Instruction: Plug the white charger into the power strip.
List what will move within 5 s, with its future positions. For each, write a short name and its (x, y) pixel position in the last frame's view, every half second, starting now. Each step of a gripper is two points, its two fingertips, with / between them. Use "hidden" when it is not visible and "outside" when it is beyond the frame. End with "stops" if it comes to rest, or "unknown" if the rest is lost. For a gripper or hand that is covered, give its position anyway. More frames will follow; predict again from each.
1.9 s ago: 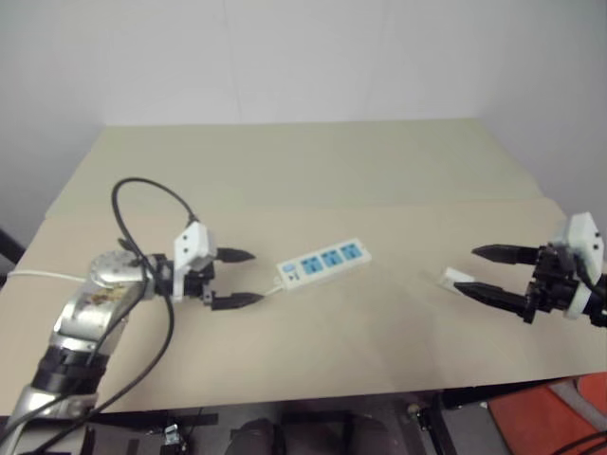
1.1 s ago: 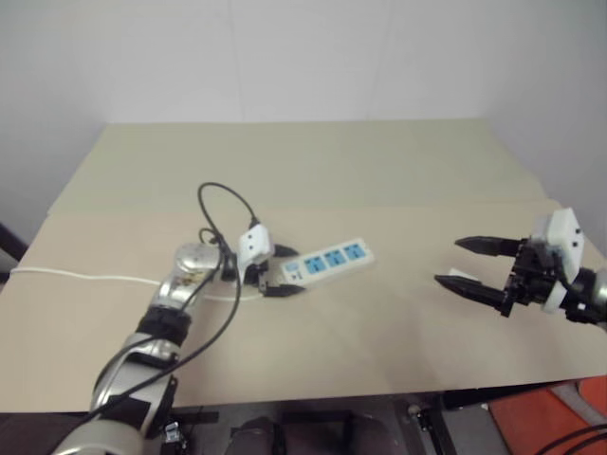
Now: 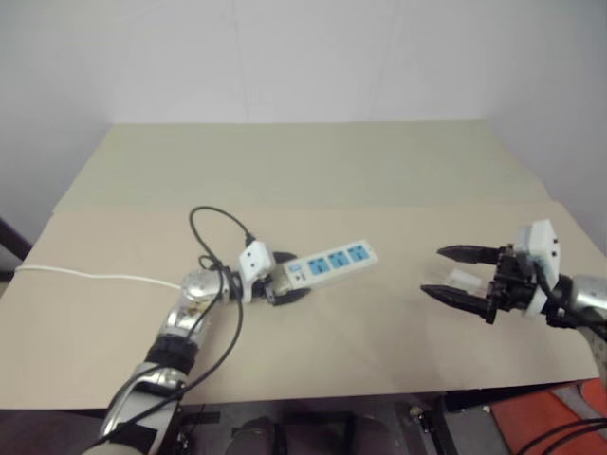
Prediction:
white power strip with blue sockets: (330, 264) (332, 268) (343, 290) (351, 302) (354, 302) (352, 301) (348, 301) stops
white charger: (464, 282) (464, 282) (464, 282) (464, 282) (464, 282) (464, 282) (464, 282) (444, 271) (372, 249) (331, 265) (316, 279)
left gripper: (297, 256)/(311, 289) (296, 260)/(309, 291) (306, 275)/(314, 309) (312, 284)/(319, 319) (316, 285)/(323, 320) (315, 285)/(321, 321) (312, 286)/(319, 321) (310, 286)/(317, 321) stops
right gripper: (436, 251)/(420, 287) (436, 249)/(420, 284) (458, 242)/(438, 274) (486, 232)/(466, 264) (472, 248)/(459, 275) (460, 263)/(450, 288) (454, 266)/(444, 289) (435, 257)/(426, 278) (362, 238)/(358, 252) (321, 254)/(316, 268) (307, 267)/(303, 282)

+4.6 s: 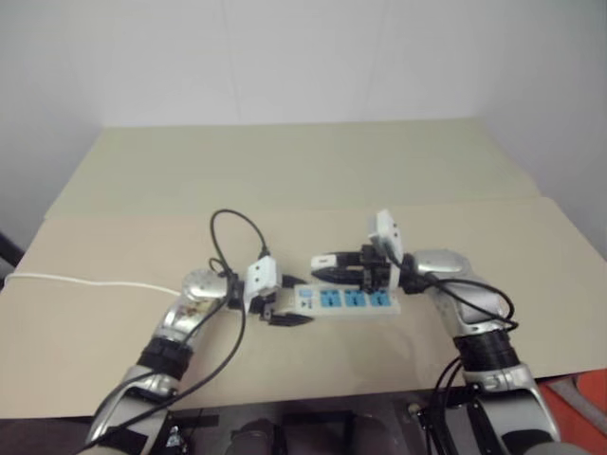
white charger: (324, 270) (314, 281) (319, 279) (324, 282) (328, 284) (334, 286) (336, 288) (327, 289) stops
right gripper: (315, 260)/(310, 273) (304, 269)/(301, 284) (310, 267)/(306, 283) (314, 269)/(310, 285) (318, 272)/(314, 288) (324, 274)/(320, 290) (326, 275)/(322, 293) (317, 276)/(313, 294) (315, 276)/(312, 294) (316, 277)/(313, 295) (322, 270)/(321, 300)

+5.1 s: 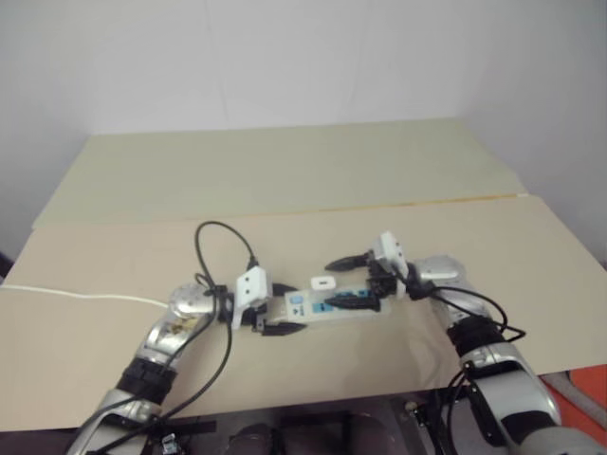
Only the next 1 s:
left gripper: (299, 290)/(307, 325) (300, 290)/(307, 332) (296, 277)/(303, 318)
right gripper: (324, 267)/(323, 301) (341, 266)/(340, 298) (359, 255)/(358, 286)

